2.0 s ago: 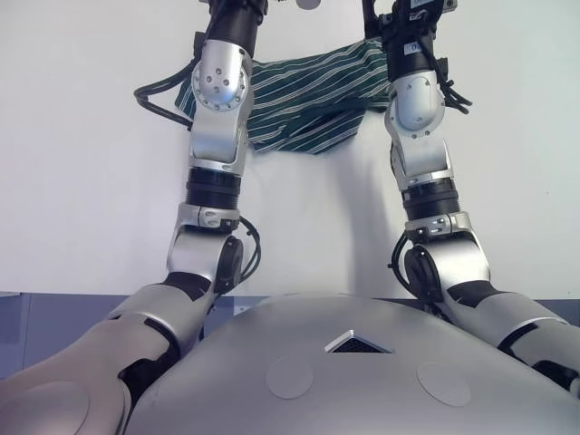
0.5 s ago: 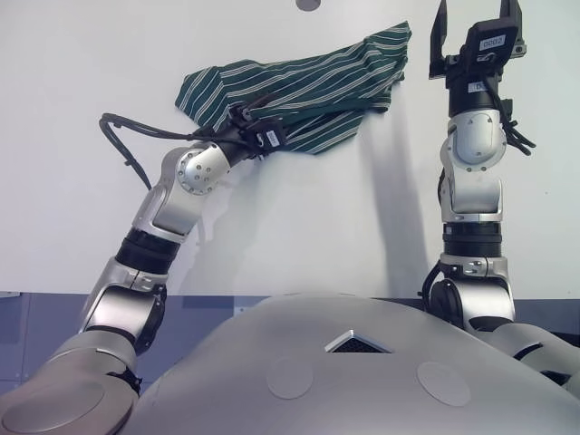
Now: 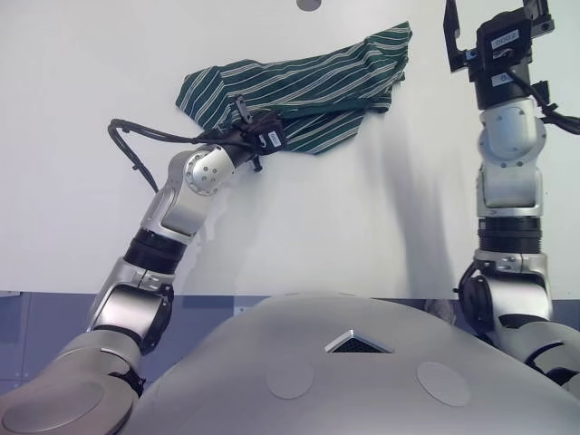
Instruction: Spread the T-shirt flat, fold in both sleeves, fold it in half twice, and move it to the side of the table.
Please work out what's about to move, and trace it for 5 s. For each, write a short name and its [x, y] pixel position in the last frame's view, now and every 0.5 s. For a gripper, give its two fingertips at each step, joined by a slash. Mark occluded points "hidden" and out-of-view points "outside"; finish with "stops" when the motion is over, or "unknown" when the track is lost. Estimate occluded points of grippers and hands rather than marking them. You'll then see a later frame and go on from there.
green striped T-shirt: [299, 94] [304, 92] [305, 92] [311, 73] [316, 57] [315, 75] [314, 164] [309, 134] [291, 108] [290, 109] [294, 112]
left gripper: [276, 112]/[281, 120] [280, 70]/[284, 75] [283, 57]/[287, 63] outside outside [314, 89]/[314, 96] [287, 163]/[285, 168] [265, 49]/[267, 55] outside outside outside
right gripper: [449, 0]/[535, 0] [362, 110]/[382, 67] [376, 83]/[385, 64] outside outside [349, 94]/[348, 87] [360, 167]/[359, 158] [333, 57]/[334, 49] [346, 10]/[356, 5] [399, 47]/[422, 24] [362, 43]/[375, 31]

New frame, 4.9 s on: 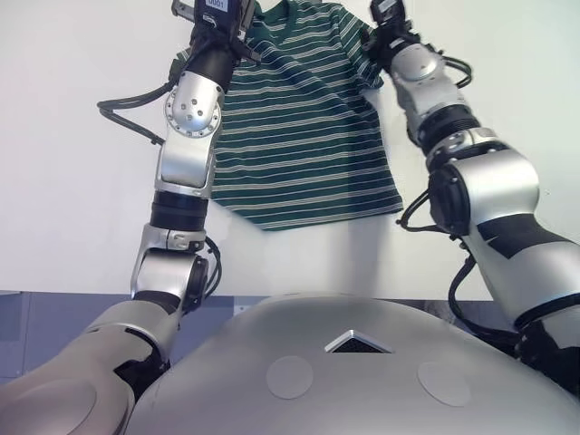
green striped T-shirt: [290, 109] [311, 123] [332, 138] [353, 152] [354, 152] [355, 152] [355, 155] [353, 156] [347, 154] [344, 155] [347, 160]
left gripper: outside outside outside [271, 142]/[280, 160] [270, 169]/[277, 187] [293, 231]/[296, 251] [292, 230]/[293, 250] [290, 212]/[292, 231] [262, 190]/[264, 206] [233, 146]/[238, 163] [203, 69]/[216, 83]
right gripper: [362, 31]/[375, 20] [362, 90]/[372, 73] [362, 150]/[369, 127] [362, 209]/[365, 180] [364, 179]/[371, 153] [361, 178]/[369, 153] [358, 174]/[367, 150] [358, 167]/[368, 144] [357, 164]/[370, 140] [355, 190]/[366, 164] [371, 234]/[373, 203]

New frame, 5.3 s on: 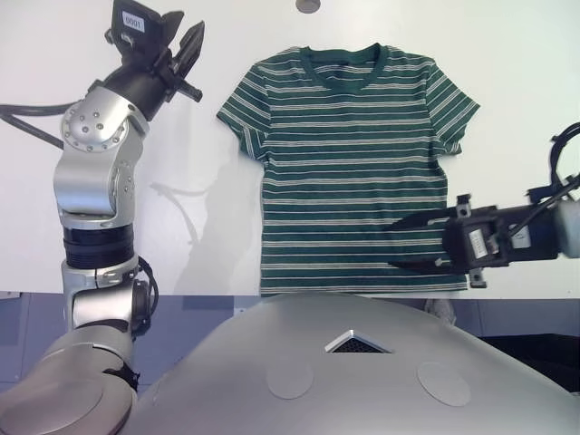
left gripper: [183, 12]/[203, 22] [229, 113]/[237, 115] [239, 101]/[246, 102] [249, 89]/[255, 90] [268, 78]/[275, 79] [288, 46]/[300, 46] [262, 5]/[282, 2] [257, 10]/[277, 5] [254, 10]/[274, 4] [253, 11]/[273, 6] [254, 14]/[274, 9]
right gripper: [387, 264]/[382, 229] [354, 170]/[366, 136] [352, 159]/[365, 124] [350, 148]/[364, 112] [346, 138]/[362, 102] [392, 100]/[418, 77] [459, 64]/[495, 65] [451, 88]/[473, 96] [459, 81]/[470, 83] [424, 77]/[435, 76] [359, 76]/[379, 73]

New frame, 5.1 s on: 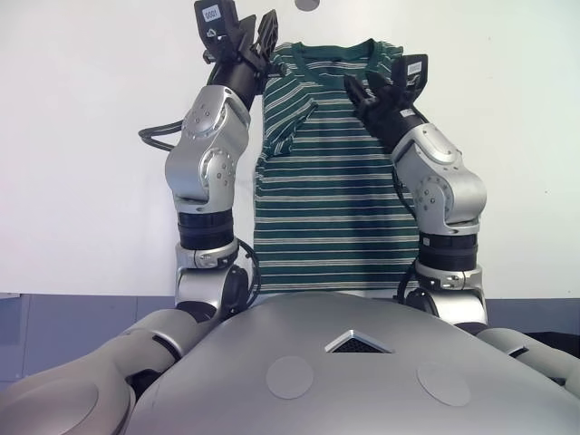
green striped T-shirt: [345, 171] [345, 173] [344, 174] [344, 174] [345, 174] [345, 173] [344, 172] [335, 169] [326, 171] [318, 179] [318, 179]
left gripper: [255, 14]/[275, 10] [251, 122]/[259, 134] [248, 229]/[244, 257] [261, 249]/[256, 280] [271, 248]/[266, 275] [269, 249]/[266, 266] [265, 249]/[263, 257] [250, 242]/[249, 250] [232, 228]/[229, 239] [220, 253]/[206, 275] [269, 250]/[246, 280]
right gripper: [346, 76]/[368, 73] [416, 161]/[436, 144] [485, 245]/[505, 215] [479, 268]/[494, 236] [457, 270]/[466, 243] [440, 264]/[445, 249] [425, 259]/[428, 252] [421, 255]/[424, 248] [417, 250]/[419, 243] [412, 246]/[409, 237] [414, 242]/[411, 232]

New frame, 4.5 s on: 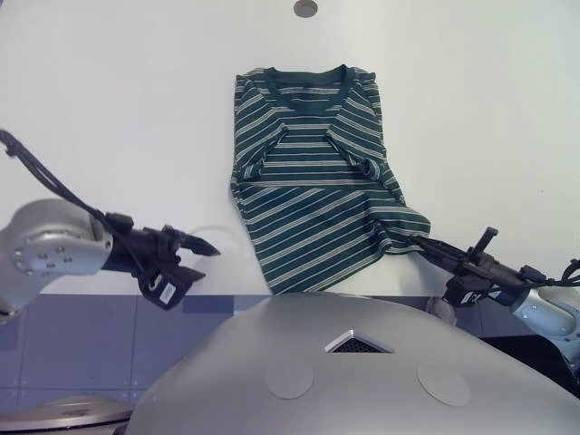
green striped T-shirt: [318, 179] [318, 179] [318, 179] [318, 179] [318, 179] [316, 170] [313, 176] [307, 163] [299, 152] [299, 149] [303, 143]
left gripper: [220, 253]/[206, 275] [269, 250]/[246, 280] [289, 237]/[264, 273] [296, 238]/[275, 269] [285, 254]/[275, 268] [273, 225]/[269, 231] [254, 198]/[250, 207] [238, 129]/[234, 139] [223, 108]/[222, 117] [213, 119]/[214, 127] [206, 114]/[210, 120]
right gripper: [412, 246]/[409, 237] [414, 242]/[411, 232] [413, 242]/[409, 232] [412, 242]/[409, 232] [411, 242]/[409, 232] [410, 216]/[408, 207] [430, 195]/[428, 186] [396, 129]/[395, 121] [365, 96]/[366, 87] [365, 95]/[367, 88] [365, 85]/[371, 80]

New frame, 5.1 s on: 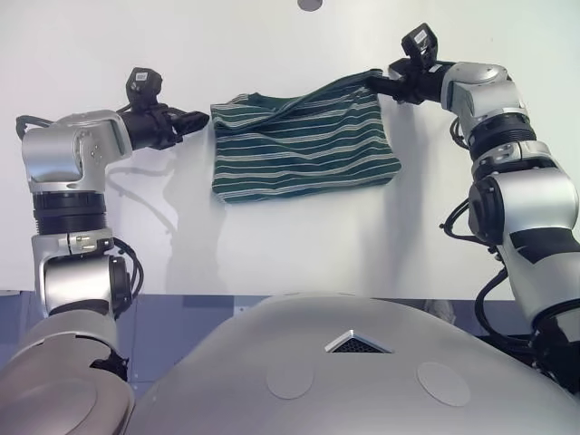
green striped T-shirt: [304, 142] [312, 135] [315, 131] [312, 133] [308, 134] [327, 137] [378, 141] [399, 142] [374, 125] [353, 125] [343, 143]
left gripper: [205, 113]/[209, 119] [250, 72]/[265, 112] [276, 47]/[298, 108] outside outside outside [336, 100]/[332, 154] [376, 112]/[372, 164] [351, 118]/[364, 150] [301, 82]/[327, 125] [276, 24]/[303, 105]
right gripper: [365, 82]/[372, 78] [373, 73]/[378, 66] [370, 84]/[374, 71] [349, 125]/[354, 101] [329, 166]/[334, 131] [349, 164]/[357, 121] [431, 97]/[445, 49] [511, 82]/[540, 57] [528, 90]/[578, 85] [477, 131]/[526, 114] [408, 199]/[435, 156]

